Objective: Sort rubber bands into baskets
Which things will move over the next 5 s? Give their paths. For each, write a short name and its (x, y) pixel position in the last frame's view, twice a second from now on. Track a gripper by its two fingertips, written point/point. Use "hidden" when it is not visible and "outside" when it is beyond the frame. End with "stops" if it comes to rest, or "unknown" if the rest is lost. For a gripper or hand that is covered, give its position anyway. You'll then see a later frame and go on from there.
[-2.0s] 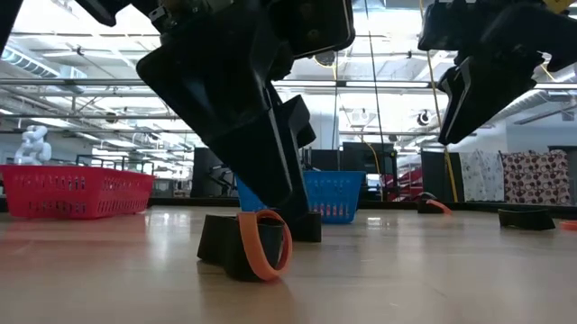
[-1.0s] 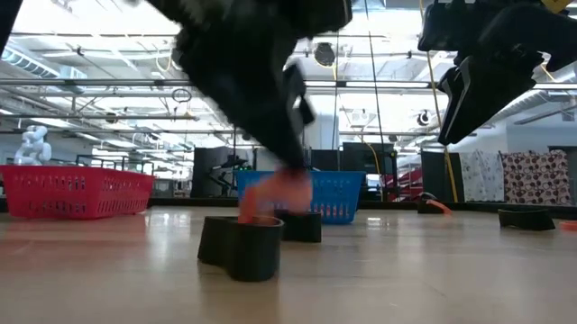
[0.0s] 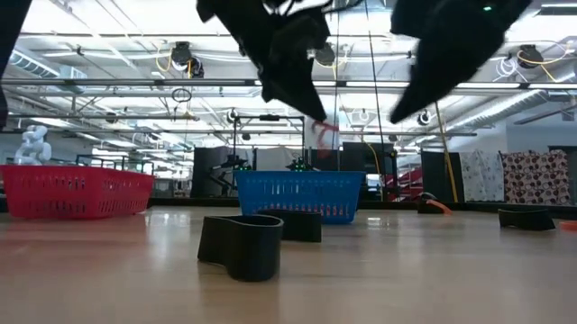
orange rubber band: (325, 140) (317, 154) (314, 212) stops
orange rubber band: hidden hidden hidden hidden hidden hidden hidden hidden hidden (307, 93) (298, 128)
robot's left gripper: (323, 117)/(323, 117) (311, 138)/(311, 138) (310, 158)/(312, 156) (313, 146)/(317, 142) (336, 181)/(343, 176) (340, 197)/(348, 197) (340, 199)/(347, 202) (353, 211)/(355, 211) (337, 130)/(337, 130) (304, 81)/(304, 81) (307, 86)/(307, 86)
robot's right gripper: (394, 121)/(394, 124) (377, 142)/(381, 142) (379, 147)/(385, 147) (401, 150)/(413, 153) (430, 131)/(438, 133) (444, 107)/(446, 110) (445, 106)/(446, 110) (439, 98)/(444, 107) (427, 88)/(433, 98) (431, 94)/(438, 104) (445, 147)/(454, 149)

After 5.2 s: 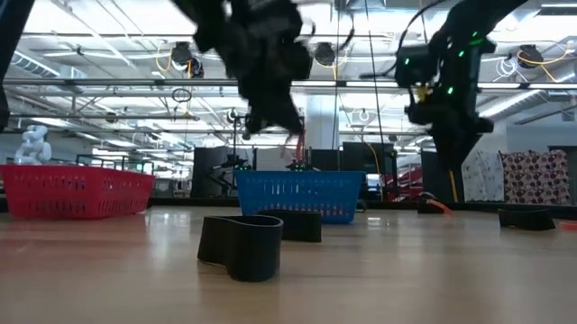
orange rubber band: (294, 142) (298, 151) (301, 159) (305, 167) (307, 178) (310, 188) (313, 198) stops
orange rubber band: (439, 207) (439, 207) (439, 207) (439, 207) (437, 163) (434, 119) (432, 76) (423, 28) (398, 31) (391, 37) (379, 60)
robot's left gripper: (299, 127)/(299, 127) (295, 167)/(295, 167) (294, 170)/(297, 167) (307, 158)/(317, 144) (267, 164)/(279, 154) (301, 145)/(310, 131) (381, 42)/(380, 33) (386, 30)/(387, 26) (386, 31)/(386, 27) (383, 41)/(383, 39) (380, 50)/(380, 50)
robot's right gripper: (445, 170)/(454, 170) (433, 190)/(441, 190) (434, 205)/(443, 205) (435, 215)/(441, 215) (439, 207)/(439, 207) (436, 177)/(436, 177) (422, 61)/(422, 61) (421, 8)/(421, 8) (393, 5)/(393, 5) (387, 14)/(387, 14) (388, 23)/(387, 31)

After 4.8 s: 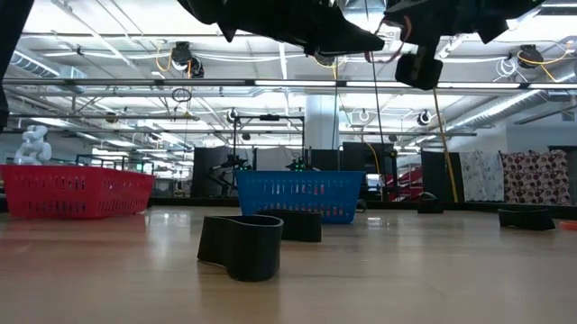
orange rubber band: (388, 40) (366, 92) (308, 148) (294, 168) (294, 200) (294, 206) stops
orange rubber band: (570, 225) (570, 225) (570, 225) (570, 225) (570, 225) (570, 225) (570, 225) (533, 185) (488, 135) (443, 86) (425, 78)
robot's left gripper: (382, 44)/(382, 43) (362, 84)/(362, 84) (292, 151)/(292, 151) (290, 152)/(290, 152) (291, 153)/(290, 153) (292, 153)/(294, 152) (316, 136)/(318, 132) (370, 75)/(374, 66) (419, 45)/(421, 32) (418, 48)/(417, 34) (410, 58)/(405, 46)
robot's right gripper: (385, 18)/(385, 18) (417, 80)/(416, 101) (522, 154)/(526, 163) outside/(567, 196) outside outside outside (567, 146)/(567, 146) (445, 60)/(445, 60) (419, 52)/(419, 52) (409, 55)/(409, 55)

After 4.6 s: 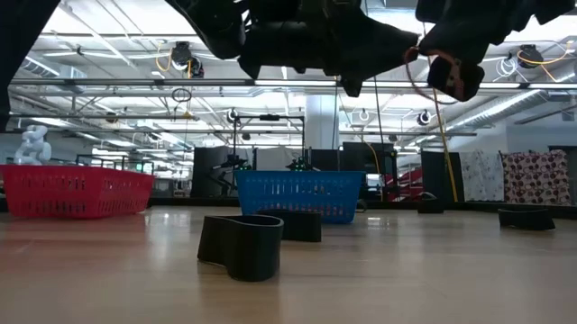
orange rubber band: (434, 76) (422, 79) (411, 83) (381, 106) (324, 159) (290, 194) (289, 203) (288, 210) stops
robot's left gripper: (416, 51)/(415, 37) (410, 60)/(406, 48) (405, 67)/(405, 66) (396, 94)/(395, 94) (327, 180)/(327, 180) (300, 198)/(300, 198) (296, 195)/(296, 194) (289, 178)/(293, 172) (336, 109)/(340, 92) (413, 13)/outside (435, 24)/outside
robot's right gripper: (422, 51)/(422, 51) (407, 55)/(407, 55) (408, 55)/(408, 56) (446, 85)/(445, 104) outside outside outside outside outside (560, 118)/(560, 118) outside

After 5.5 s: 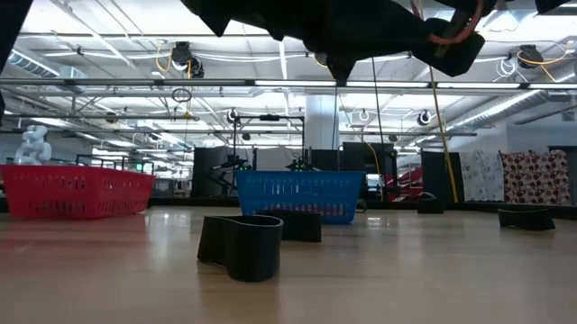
orange rubber band: (447, 13) (437, 39) (393, 132) (316, 159) (302, 209) (302, 209) (302, 209) (302, 209) hidden (302, 209) (302, 209)
robot's left gripper: (426, 38)/(427, 31) (422, 45)/(422, 44) (373, 125)/(373, 125) (301, 147)/(301, 147) (293, 156)/(296, 152) (306, 135)/(312, 129) (318, 138)/(320, 131) (318, 137)/(309, 135) (313, 227)/(301, 233) (341, 190)/(337, 191) (316, 180)/(308, 179)
robot's right gripper: outside outside (468, 89)/(463, 107) (510, 151)/(512, 160) (514, 157)/(516, 164) (526, 155)/(530, 164) (533, 140)/(540, 155) (545, 180)/(545, 188) (575, 182)/(568, 191) (573, 180)/(565, 189) (562, 176)/(555, 186)

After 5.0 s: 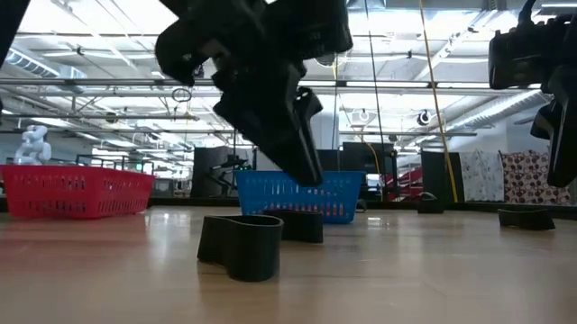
wide black rubber band: (293, 226) (290, 226) (282, 227) (282, 227) (282, 227) (271, 205) (255, 176) hidden hidden hidden hidden
robot's left gripper: (316, 180)/(308, 179) (307, 213)/(298, 217) (303, 218)/(295, 222) (308, 185)/(300, 183) (302, 189)/(295, 190) (290, 224)/(282, 230) (256, 159)/(256, 159) (3, 42)/(2, 41) outside outside outside
robot's right gripper: (562, 176)/(555, 186) (561, 176)/(554, 186) (559, 174)/(553, 184) (565, 172)/(557, 183) outside outside outside outside outside outside outside

